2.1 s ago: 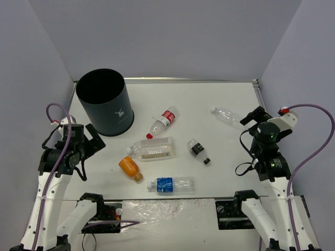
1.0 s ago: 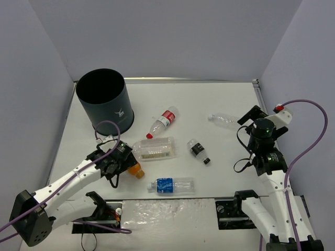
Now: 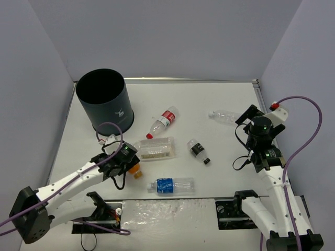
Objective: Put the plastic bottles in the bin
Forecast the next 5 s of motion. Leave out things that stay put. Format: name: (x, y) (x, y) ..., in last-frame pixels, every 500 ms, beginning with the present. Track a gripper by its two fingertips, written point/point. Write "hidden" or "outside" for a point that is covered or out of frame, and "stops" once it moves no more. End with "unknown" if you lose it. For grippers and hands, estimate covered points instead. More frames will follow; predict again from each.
orange bottle: (131, 166) (124, 117) (94, 86) (101, 95) hidden hidden hidden hidden hidden hidden hidden
bottle with red label: (163, 122) (163, 122) (163, 122) (163, 122) (163, 122) (163, 122) (163, 122) (163, 121) (156, 105) (117, 52) (89, 46)
robot's left gripper: (126, 165)/(135, 159) (115, 112)/(126, 106) (80, 82)/(90, 74) (87, 81)/(105, 71) (132, 73)/(153, 78) (163, 108)/(175, 117) (161, 109)/(174, 118) (161, 122)/(170, 127) (163, 101)/(169, 104) (83, 34)/(94, 32) (88, 48)/(100, 46)
robot's right gripper: (245, 115)/(264, 127) (240, 116)/(258, 127) (238, 115)/(257, 126) (236, 115)/(255, 125) (234, 115)/(253, 125) (235, 113)/(254, 123) (234, 107)/(252, 116) (234, 112)/(252, 120) (227, 117)/(245, 125) (224, 119)/(242, 125) (222, 121)/(239, 127)

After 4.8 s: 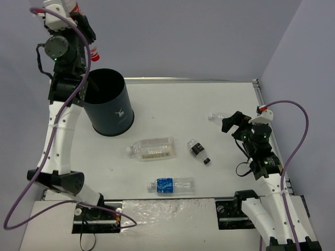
bottle with red label: (82, 28) (100, 73) (100, 91) (101, 95) stops
small bottle with black label: (198, 151) (198, 151) (198, 151) (198, 151) (199, 152) hidden (182, 141) (172, 137) (160, 130) (115, 98) (86, 76)
robot's left gripper: (72, 21)/(83, 18) (87, 58)/(103, 54) (80, 52)/(102, 46) (97, 118)/(116, 111) (110, 127)/(129, 124) (111, 128)/(129, 125) (125, 126)/(142, 125) (160, 129)/(175, 130) (163, 125)/(172, 124) (102, 75)/(114, 70) (79, 75)/(90, 69)
robot's right gripper: (224, 120)/(242, 126) (221, 122)/(239, 128) (208, 128)/(226, 130) (190, 146)/(208, 143) (194, 157)/(213, 155) (197, 160)/(206, 159) (188, 156)/(196, 154) (162, 144)/(169, 139) (159, 142)/(170, 132) (186, 131)/(205, 130) (224, 123)/(241, 133)

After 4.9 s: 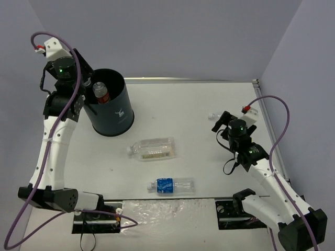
small bottle with black label: (83, 76) (97, 75) (108, 82) hidden hidden hidden hidden hidden hidden hidden hidden
clear unlabelled bottle: (229, 120) (229, 120) (229, 120) (229, 120) (229, 121) (217, 117) (190, 108) (186, 119) (183, 122) (166, 112) (133, 87)
robot's left gripper: (73, 71)/(85, 64) (88, 75)/(98, 70) (102, 75)/(118, 68) (95, 60)/(114, 53) (107, 95)/(127, 92) (118, 105)/(137, 105) (171, 127)/(185, 134) (181, 124)/(196, 131) (182, 127)/(190, 131) (168, 120)/(177, 123) (116, 80)/(127, 80)
robot's right gripper: (217, 122)/(235, 131) (235, 122)/(250, 135) (242, 122)/(256, 136) (241, 116)/(251, 132) (235, 113)/(240, 129) (233, 113)/(236, 121) (190, 99)/(197, 102) (184, 107)/(192, 109) (181, 112)/(190, 114) (209, 75)/(227, 84) (229, 80)/(249, 91)

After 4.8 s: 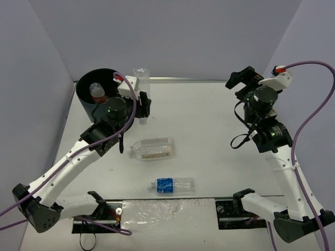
clear unlabelled bottle: (142, 95) (123, 79) (106, 67) (104, 79) (109, 89) hidden hidden hidden hidden hidden hidden
robot's left gripper: (139, 98)/(149, 100) (94, 48)/(105, 47) (104, 71)/(114, 71) (97, 78)/(110, 78) (84, 82)/(106, 80) (98, 117)/(117, 110) (119, 155)/(135, 144) (116, 165)/(122, 146) (126, 158)/(132, 140) (131, 158)/(136, 141) (132, 151)/(134, 145)
robot's right gripper: (233, 73)/(253, 86) (225, 86)/(244, 96) (226, 92)/(244, 102) (224, 93)/(241, 103) (216, 100)/(233, 106) (202, 121)/(220, 120) (208, 124)/(225, 127) stops

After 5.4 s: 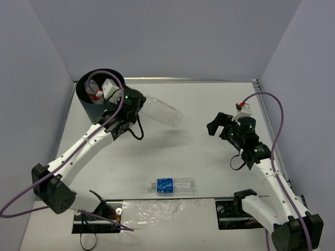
large clear square bottle: (157, 109) (111, 68) (99, 78) (94, 86) (92, 90) (91, 93) stops
bottle with blue label: (172, 186) (172, 186) (172, 186) (172, 186) (172, 186) (172, 186) (172, 186) hidden hidden hidden (116, 65)
robot's left gripper: (135, 101)/(139, 95) (100, 35)/(111, 34) (83, 49)/(92, 49) (88, 70)/(96, 70) (74, 83)/(96, 79) (66, 92)/(87, 81) (68, 133)/(87, 119) (65, 139)/(84, 124) (60, 148)/(78, 130) (65, 154)/(80, 136) (67, 154)/(80, 136)
robot's right gripper: (208, 125)/(225, 128) (209, 124)/(226, 127) (208, 126)/(226, 128) (208, 126)/(226, 129) (208, 126)/(226, 129) (195, 134)/(212, 131) (152, 198)/(154, 176) (158, 192)/(160, 171) (158, 184)/(160, 174) (145, 97)/(154, 90) (109, 50)/(118, 45)

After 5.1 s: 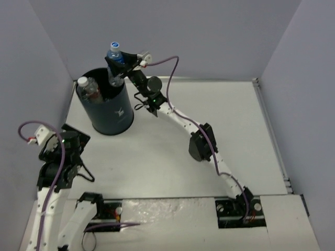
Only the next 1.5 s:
bottle with blue label: (116, 65) (114, 86) (111, 95) (107, 101)
robot's left gripper: (67, 154)/(80, 135) (68, 155)/(81, 136) (68, 154)/(82, 136) (73, 150)/(89, 134)
robot's right gripper: (107, 59)/(115, 53) (102, 83)/(115, 70) (98, 78)/(113, 62) (151, 77)/(172, 70)

